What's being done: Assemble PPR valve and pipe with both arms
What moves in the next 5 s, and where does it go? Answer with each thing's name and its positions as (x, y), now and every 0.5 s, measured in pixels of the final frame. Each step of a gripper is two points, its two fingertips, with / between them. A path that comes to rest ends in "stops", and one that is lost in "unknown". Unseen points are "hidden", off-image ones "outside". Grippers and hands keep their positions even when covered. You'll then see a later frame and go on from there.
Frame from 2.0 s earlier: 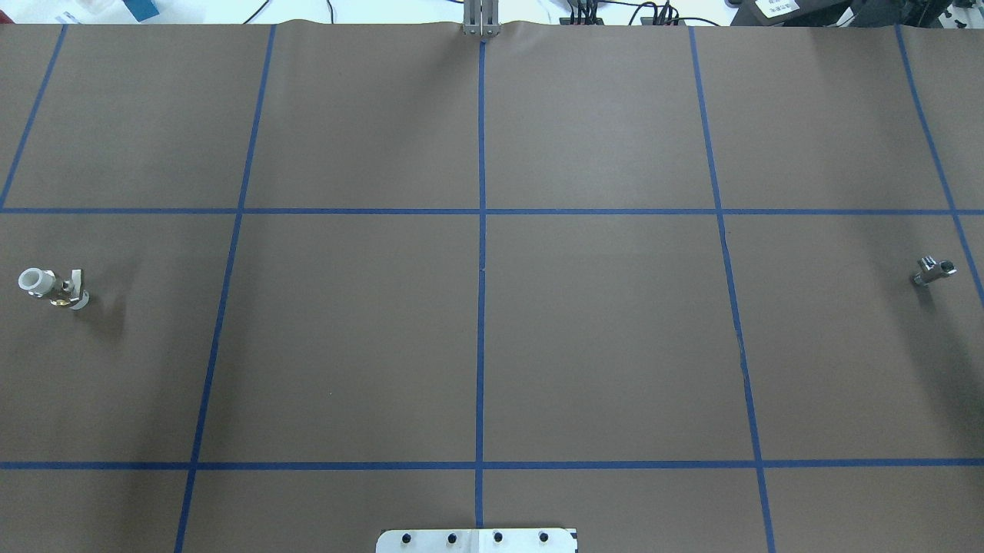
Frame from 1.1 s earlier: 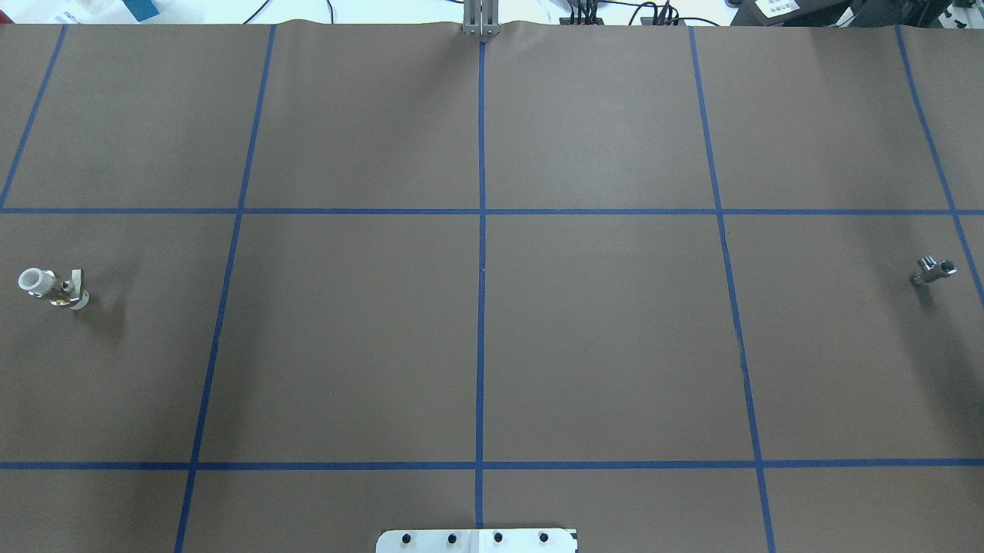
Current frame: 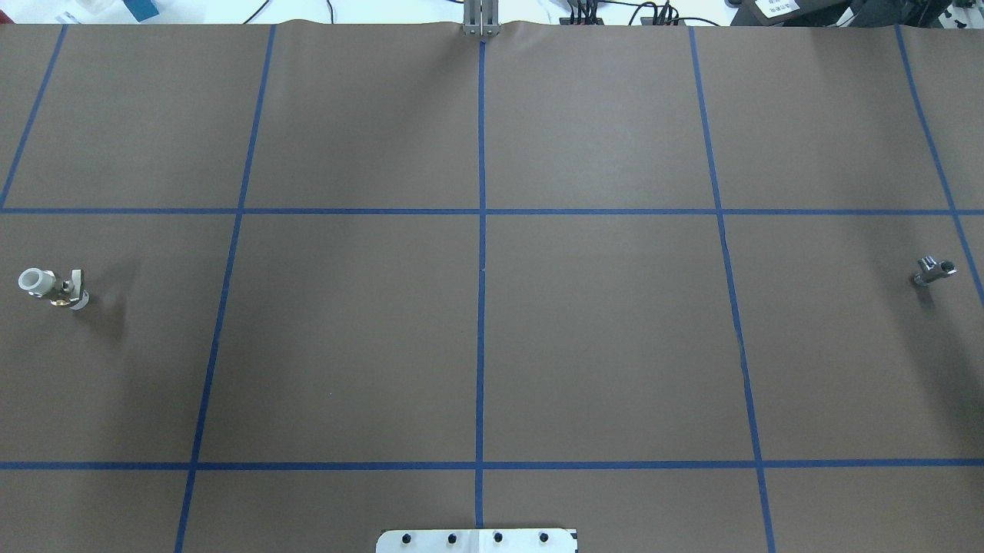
white PPR valve: (55, 289) (55, 289) (55, 289) (55, 289) (55, 289) (62, 282) (72, 272) (151, 235) (356, 215) (442, 220) (471, 240)
robot's left gripper: outside outside/(38, 261) outside/(52, 272) (14, 275)/(72, 282) (17, 279)/(72, 286) (30, 282)/(67, 287) (49, 273)/(77, 276) (153, 216)/(185, 218) (354, 211)/(384, 210) (431, 216)/(459, 215) (458, 240)/(486, 240)

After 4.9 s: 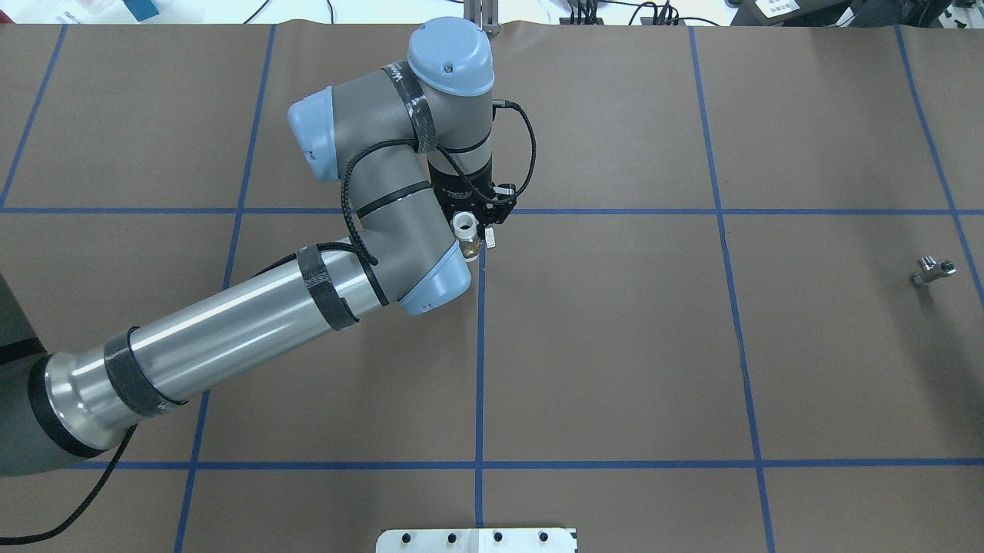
white PPR valve: (469, 237) (477, 248) (481, 257) stops
robot's left gripper: (453, 234)/(481, 234) (464, 250)/(491, 250) (466, 255)/(494, 256) (457, 252)/(514, 252) (417, 199)/(480, 197) (282, 163)/(344, 167) (243, 154)/(305, 161) stops
robot's right gripper: outside outside outside outside outside (976, 205)/outside (945, 240)/outside (923, 268)/(968, 251) (920, 276)/(962, 261) (919, 279)/(955, 267) (923, 279)/(946, 271)

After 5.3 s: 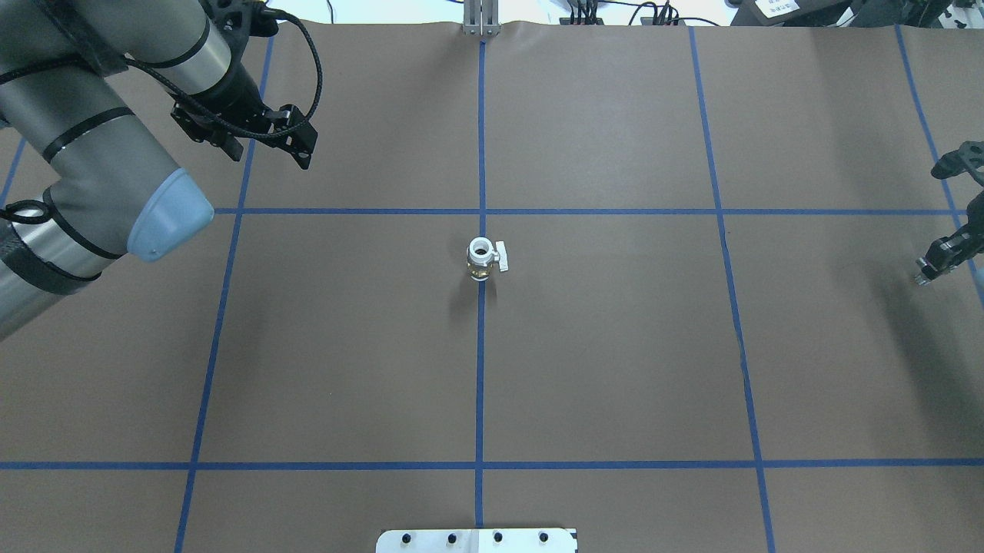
chrome pipe fitting: (933, 272) (920, 217) (888, 158) (702, 137) (546, 174) (504, 196) (494, 211) (488, 222) (484, 226) stops
robot's left gripper: (245, 156)/(306, 164) (227, 157)/(287, 169) (101, 127)/(156, 150) outside/(22, 134) outside outside outside stops
robot's right gripper: (922, 273)/(936, 267) (916, 219)/(929, 215) (866, 133)/(882, 131) (676, 137)/(696, 140) (529, 178)/(549, 182) (493, 200)/(513, 203) (484, 218)/(503, 221) (478, 229)/(498, 231) (472, 229)/(491, 232) stops

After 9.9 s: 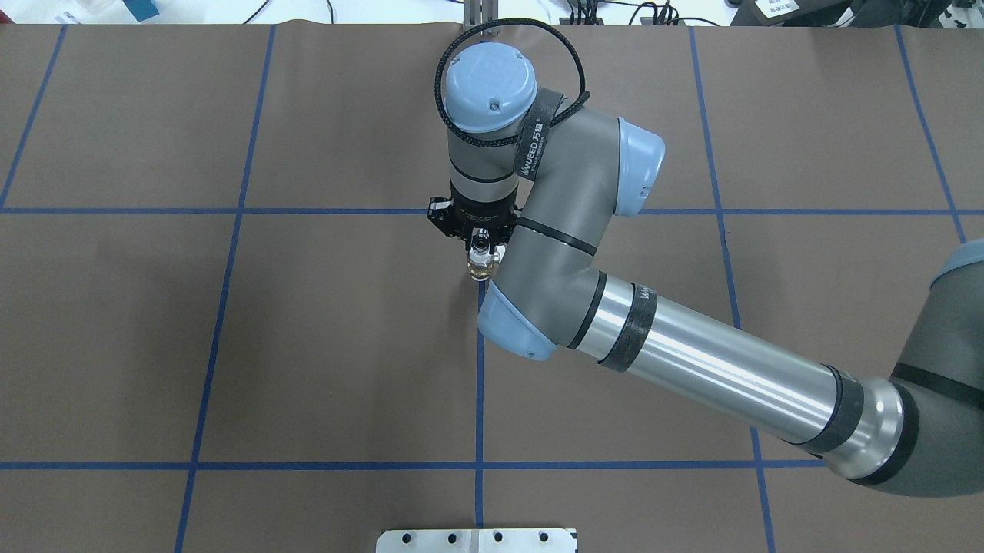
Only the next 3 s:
robot's right gripper: (467, 247)/(490, 250) (457, 245)/(496, 250) (458, 197)/(523, 207) (612, 141)/(682, 143) (834, 145)/(898, 131) outside outside

